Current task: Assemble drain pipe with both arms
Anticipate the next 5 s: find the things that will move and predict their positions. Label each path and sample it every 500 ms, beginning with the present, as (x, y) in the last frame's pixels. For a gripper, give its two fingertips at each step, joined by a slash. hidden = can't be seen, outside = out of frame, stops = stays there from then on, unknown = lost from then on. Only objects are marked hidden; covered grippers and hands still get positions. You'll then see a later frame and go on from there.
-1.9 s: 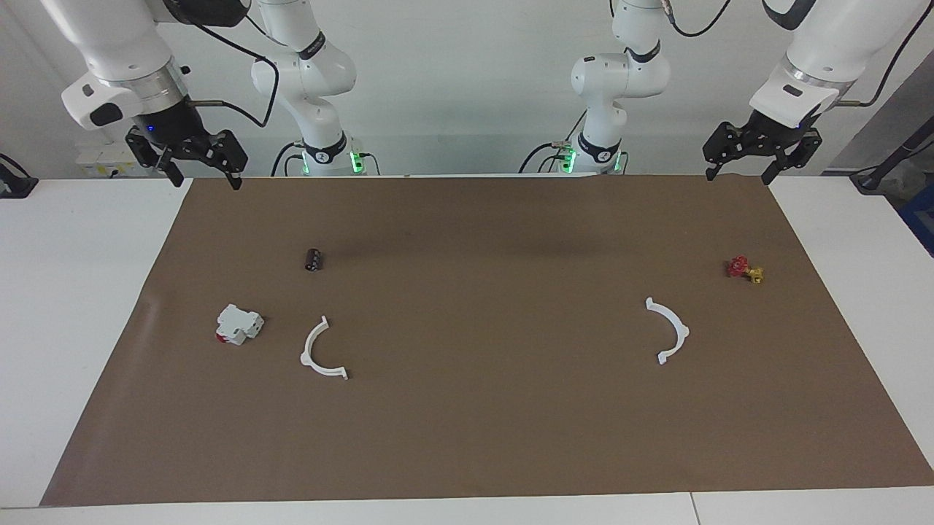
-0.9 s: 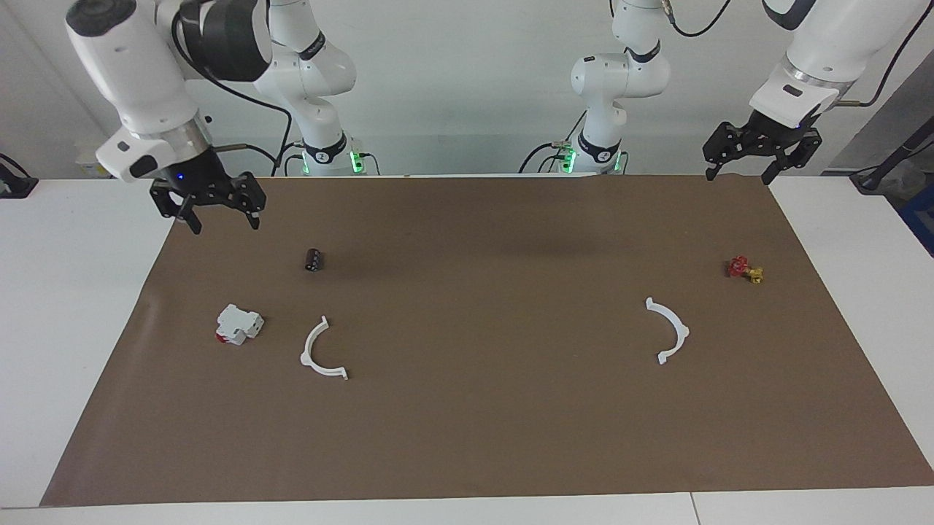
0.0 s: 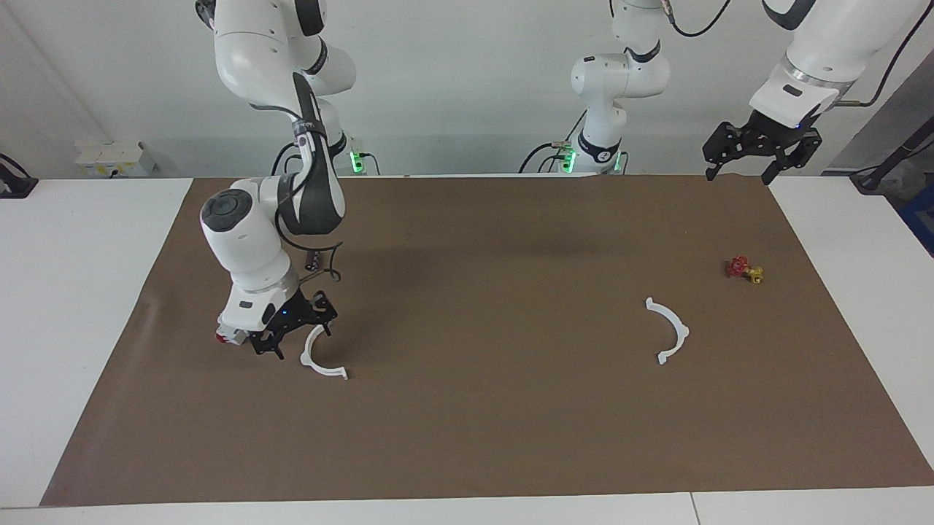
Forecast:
white half-ring pipe clamp: (320, 351) (320, 351) (320, 351) (317, 349) (328, 325) (373, 307) (422, 298) (451, 300) (460, 301) stops
robot's right gripper: (288, 365)/(329, 342) (291, 375)/(327, 349) (294, 372)/(318, 355) (301, 368)/(309, 362) (306, 336)/(316, 333) (359, 310)/(368, 310) (411, 303)/(420, 302) (441, 309)/(450, 308) (445, 309)/(453, 307) (439, 309)/(459, 306) (423, 304)/(463, 299)

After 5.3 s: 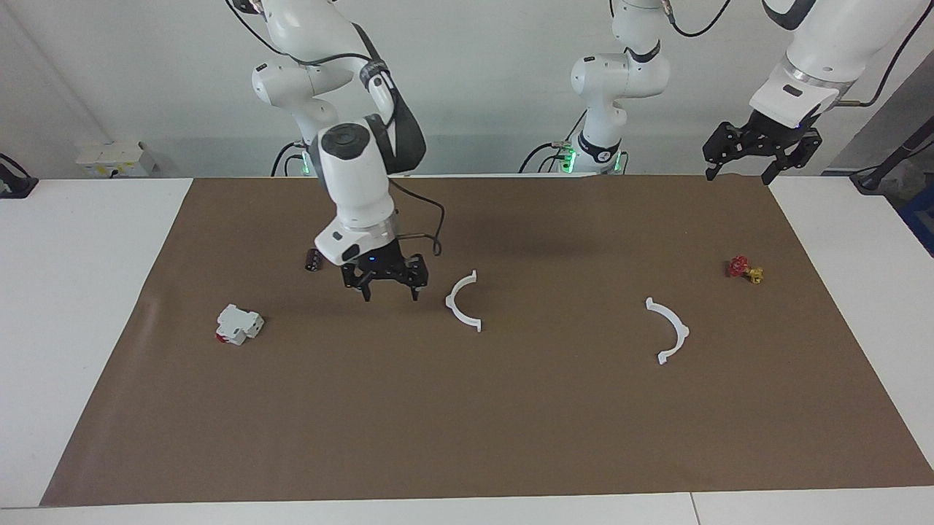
robot's left gripper: (714, 175)/(766, 178) (714, 175)/(766, 178) (714, 175)/(766, 178) (713, 175)/(766, 178) (713, 195)/(766, 198) (695, 248)/(743, 251) (680, 301)/(723, 302) (668, 326)/(708, 327) (667, 332)/(705, 332) (674, 334)/(692, 334) (678, 333)/(687, 333)
robot's right gripper: (353, 297)/(397, 297) (267, 281)/(315, 283) (202, 250)/(249, 253) (167, 197)/(219, 201) (175, 194)/(228, 197) (182, 190)/(235, 193) stops

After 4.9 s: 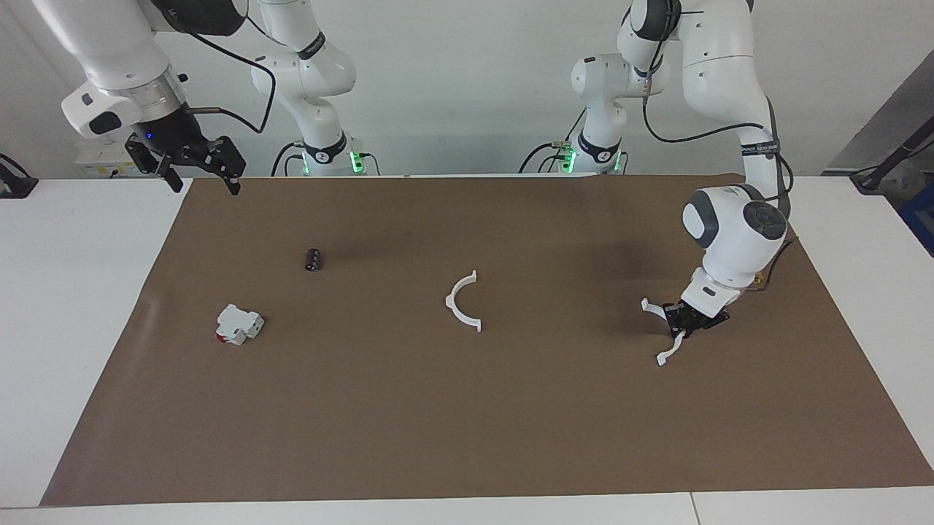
white half-ring pipe clamp: (667, 331) (660, 327) (608, 316) (532, 309) (516, 312) (505, 309) (499, 305) stops
robot's left gripper: (678, 333)/(686, 333) (652, 324)/(661, 324) (586, 315)/(595, 315) (540, 312)/(549, 311) (522, 319)/(531, 318) (510, 314)/(519, 314) (508, 310)/(517, 310) (506, 304)/(515, 305) stops

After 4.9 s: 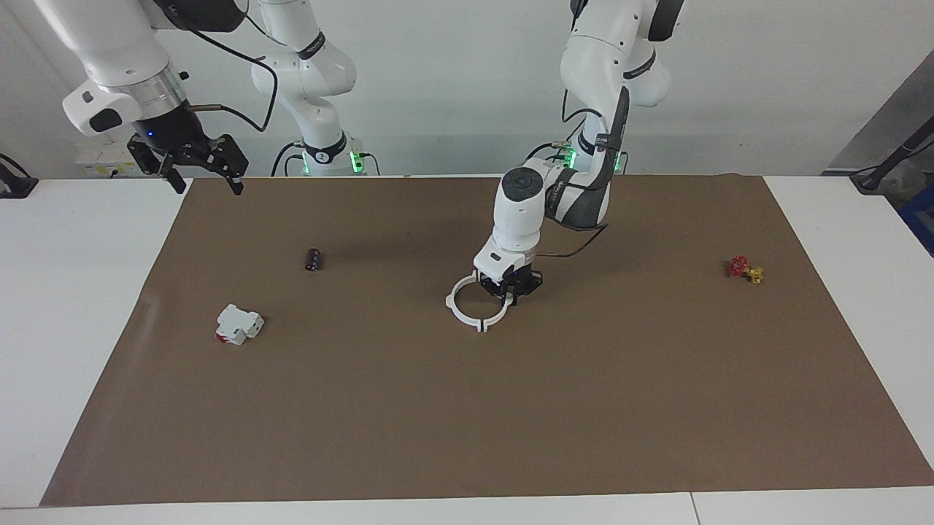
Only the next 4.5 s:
robot's left gripper: (504, 303)/(513, 303) (504, 303)/(512, 302) (502, 302)/(510, 302) (501, 302)/(509, 302) (493, 301)/(518, 300) (507, 301)/(546, 297) (585, 284)/(628, 280) (657, 263)/(702, 262) (715, 230)/(764, 232) (733, 200)/(786, 204)

